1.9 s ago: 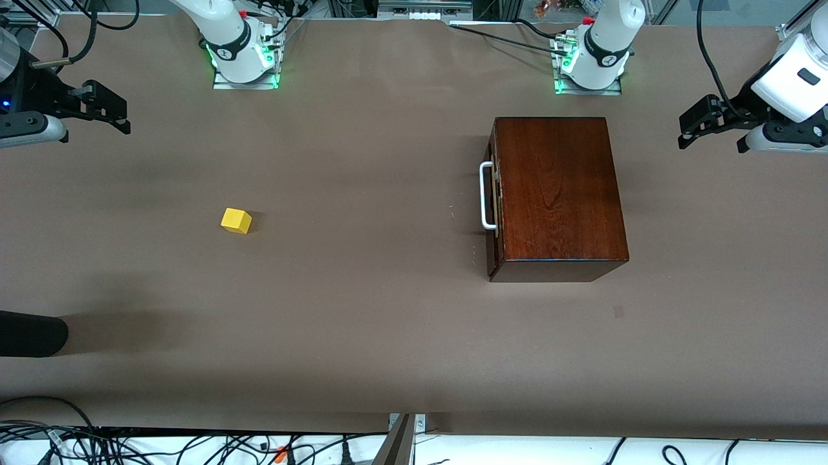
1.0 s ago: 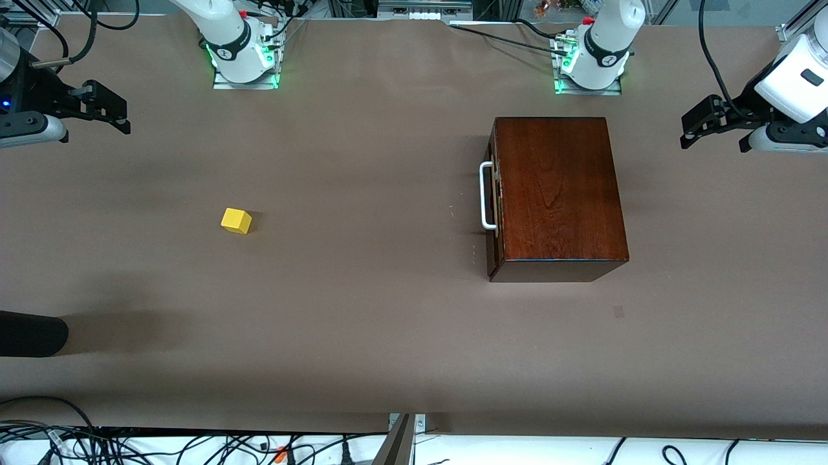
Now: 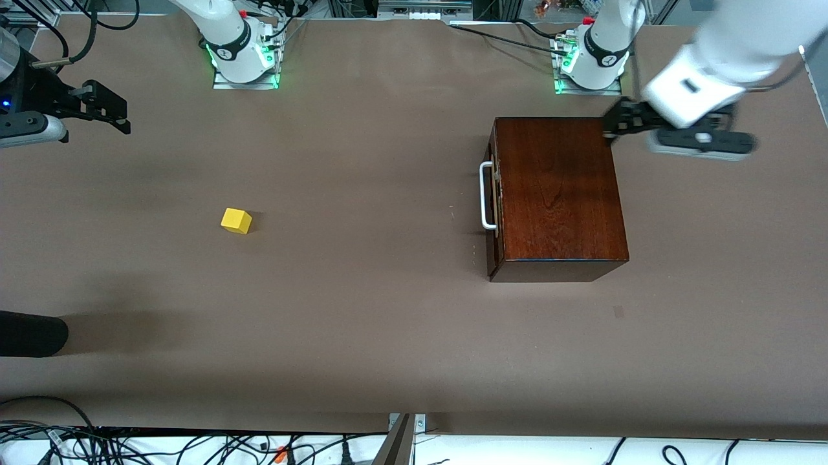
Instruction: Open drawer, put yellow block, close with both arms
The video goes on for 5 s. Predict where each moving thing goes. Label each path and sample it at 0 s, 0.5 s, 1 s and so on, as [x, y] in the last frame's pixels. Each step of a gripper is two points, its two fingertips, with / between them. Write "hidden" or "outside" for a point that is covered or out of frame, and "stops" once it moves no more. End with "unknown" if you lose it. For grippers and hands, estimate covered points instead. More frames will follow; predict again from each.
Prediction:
robot's left gripper: [607, 142]/[660, 148] [499, 145]/[547, 146] [443, 160]/[486, 158] [437, 180]/[476, 177] [445, 190]/[482, 188] [452, 195]/[489, 194] [455, 199]/[491, 199] [453, 201]/[489, 200] stops

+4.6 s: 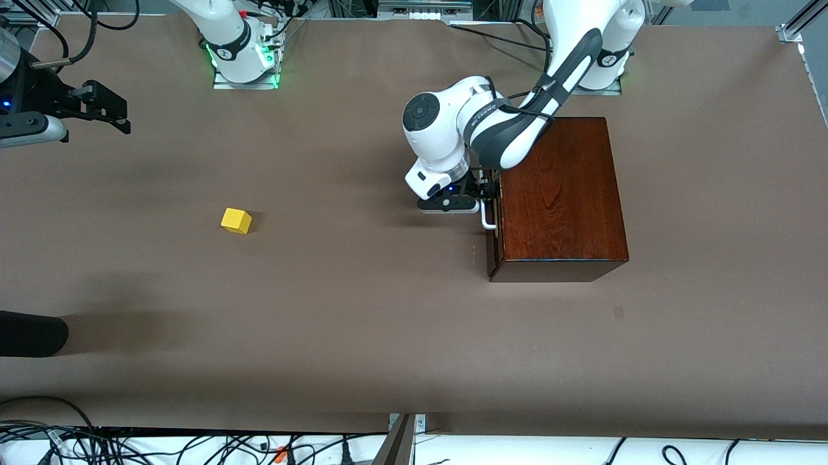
wooden drawer with white handle: [543, 196] [538, 196] [533, 196] [528, 196] [521, 196] [514, 196] [509, 196] [502, 196] [498, 196] [492, 196] [489, 196]
robot's left gripper: [450, 202]/[485, 202] [447, 201]/[483, 200] [435, 200]/[471, 198] [432, 200]/[467, 198] [425, 200]/[460, 198] [417, 199]/[452, 197] [413, 199]/[448, 197] [405, 198]/[441, 197] [400, 197]/[436, 196] [395, 196]/[431, 195] [377, 175]/[414, 176]
robot's right gripper: [70, 137]/[126, 129] [70, 137]/[126, 129] [67, 137]/[124, 130] [61, 138]/[117, 131] [47, 137]/[104, 133] [68, 156]/[121, 152] [113, 205]/[158, 202] [152, 225]/[191, 223] [176, 236]/[211, 235] [187, 238]/[222, 238] [197, 231]/[230, 232]

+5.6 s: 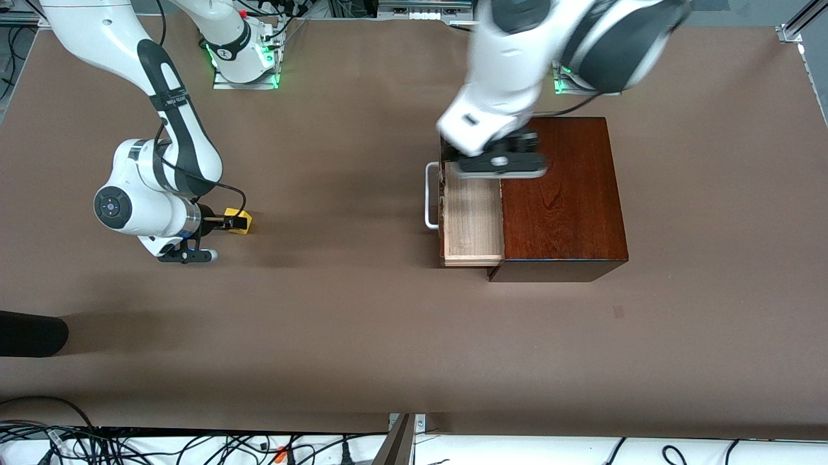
yellow block: [237, 221] [237, 221] [237, 221] [252, 213] [269, 205] [342, 165] [411, 154] [447, 166] [464, 176] [465, 181] [464, 187]
robot's left gripper: [460, 167]/[508, 167] [594, 146]/[646, 150] [660, 158]/[712, 159] [684, 159]/[736, 165] [682, 165]/[736, 171] [684, 168]/[741, 173] [680, 152]/[736, 156] [676, 144]/[730, 149] stops
robot's right gripper: [210, 225]/[243, 225] [215, 222]/[244, 222] [222, 222]/[240, 222] [227, 226]/[247, 223] [254, 210]/[276, 200] [329, 179]/[349, 163] [403, 158]/[418, 140] [446, 173]/[459, 155] [460, 179]/[471, 161] [462, 188]/[472, 171] [466, 195]/[474, 178]

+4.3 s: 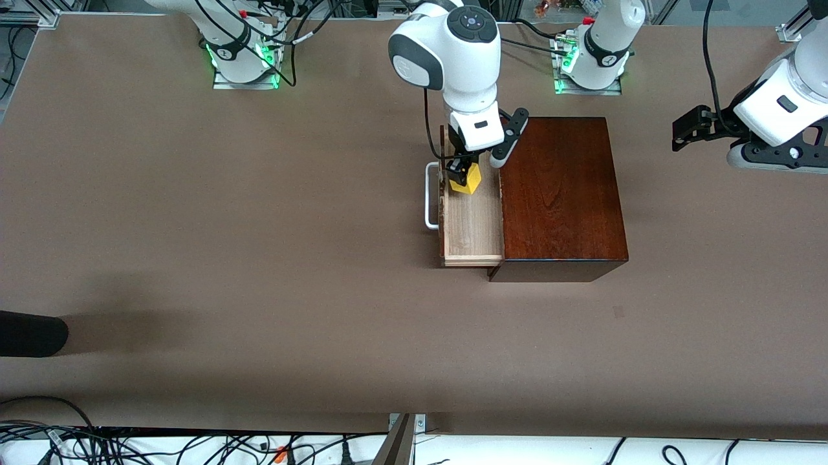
yellow block: [466, 178] [465, 184] [464, 189] [463, 195] stops
robot's left gripper: [676, 145]/[730, 150] [675, 146]/[729, 151] [675, 146]/[729, 151] [675, 148]/[729, 152] [675, 148]/[729, 153] [676, 148]/[730, 153] [668, 147]/[722, 152] [567, 112]/[617, 135] [463, 132]/[487, 174] [417, 154]/[420, 192] [424, 171]/[422, 206]
robot's right gripper: [462, 183]/[472, 165] [465, 192]/[474, 175] [465, 197]/[473, 180] [463, 199]/[471, 182] [462, 200]/[471, 180] [453, 198]/[469, 169] [373, 209]/[407, 178] [215, 224]/[265, 201] [142, 198]/[193, 183] [89, 170]/[136, 166] [87, 169]/[135, 168]

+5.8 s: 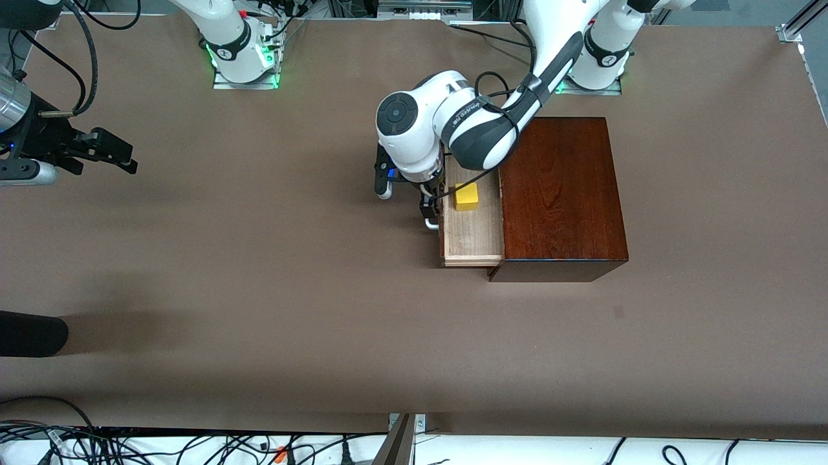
yellow block: [466, 196] [481, 196] [495, 196] hidden hidden hidden hidden hidden hidden hidden hidden
wooden drawer with white handle: [489, 196] [504, 196] [526, 196] [538, 196] stops
robot's left gripper: [435, 176]/[434, 211] [448, 180]/[448, 215] [473, 186]/[473, 223] [487, 186]/[486, 223] [494, 186]/[494, 223] [496, 190]/[496, 228] [477, 182]/[479, 221] [508, 150]/[535, 190] [581, 145]/[631, 172] [639, 162]/[694, 168] [663, 168]/[719, 172]

